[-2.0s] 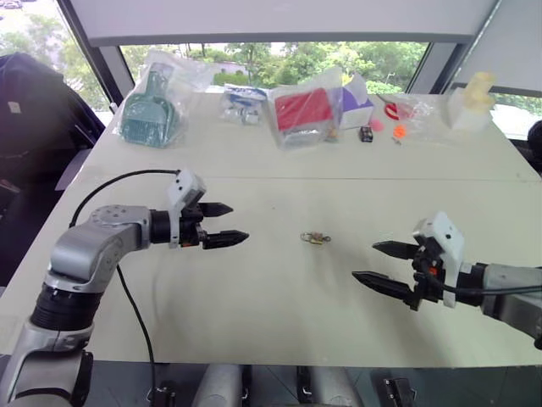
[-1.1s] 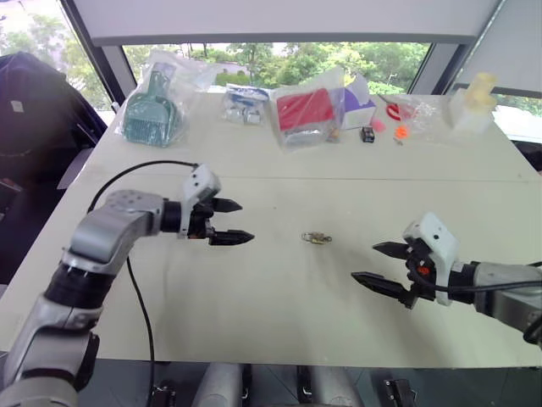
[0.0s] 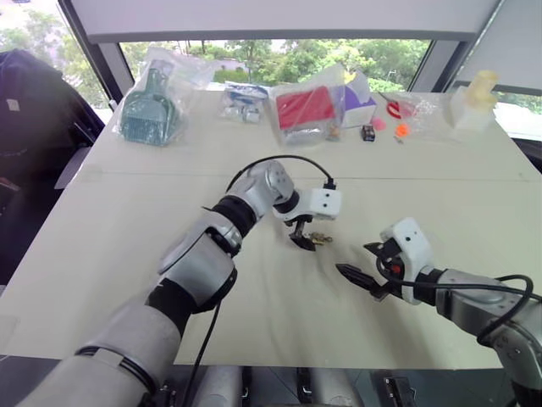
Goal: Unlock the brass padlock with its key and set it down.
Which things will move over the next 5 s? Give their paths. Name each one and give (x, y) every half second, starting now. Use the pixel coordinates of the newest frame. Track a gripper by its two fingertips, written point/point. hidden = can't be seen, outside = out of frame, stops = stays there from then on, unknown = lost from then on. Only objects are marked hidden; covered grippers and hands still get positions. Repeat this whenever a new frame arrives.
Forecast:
brass padlock: (314, 239) (317, 232) (316, 209) (325, 193) (328, 194) (333, 180) (328, 171) (332, 175) stops
small metal key: (328, 240) (330, 234) (328, 211) (337, 195) (341, 194) (347, 180) (343, 171) (350, 178) (350, 178) (350, 178) hidden
left gripper: (320, 226)/(316, 250) (322, 230)/(321, 246) (323, 207)/(322, 217) (334, 188)/(332, 203) (338, 190)/(335, 203) (345, 174)/(340, 188) (340, 163)/(336, 178) (345, 167)/(341, 182) (345, 167)/(340, 182) (345, 168)/(339, 183) (345, 167)/(338, 189)
right gripper: (363, 246)/(335, 265) (366, 242)/(338, 259) (360, 220)/(335, 228) (338, 189)/(329, 190) (342, 191)/(338, 193) (349, 177)/(345, 180) (345, 167)/(341, 171) (353, 166)/(347, 169) (347, 172)/(339, 175) (342, 178)/(331, 180) (337, 179)/(328, 182)

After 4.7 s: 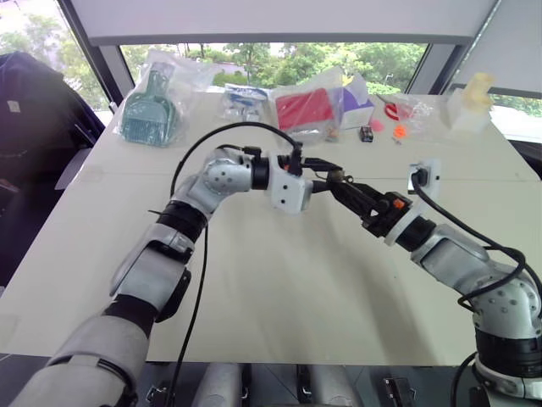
brass padlock: (331, 175) (331, 178) (330, 181) (338, 177) (341, 175) (339, 177) (339, 177) (334, 178) (326, 182) (326, 201) (332, 230)
left gripper: (343, 169)/(338, 183) (346, 167)/(337, 192) (348, 165)/(337, 202) (326, 135)/(329, 180) (318, 131)/(330, 169) (322, 130)/(333, 170) (322, 137)/(330, 179) (317, 147)/(324, 187) (321, 135)/(329, 175) (305, 155)/(313, 193) (275, 196)/(281, 231)
right gripper: (339, 179)/(329, 181) (336, 178)/(328, 183) (333, 178)/(327, 184) (341, 174)/(336, 179) (343, 172)/(339, 176) (340, 174)/(336, 177) (341, 173)/(337, 177) (336, 175)/(331, 179) (329, 180)/(324, 184) (329, 200)/(324, 204) (327, 225)/(329, 231)

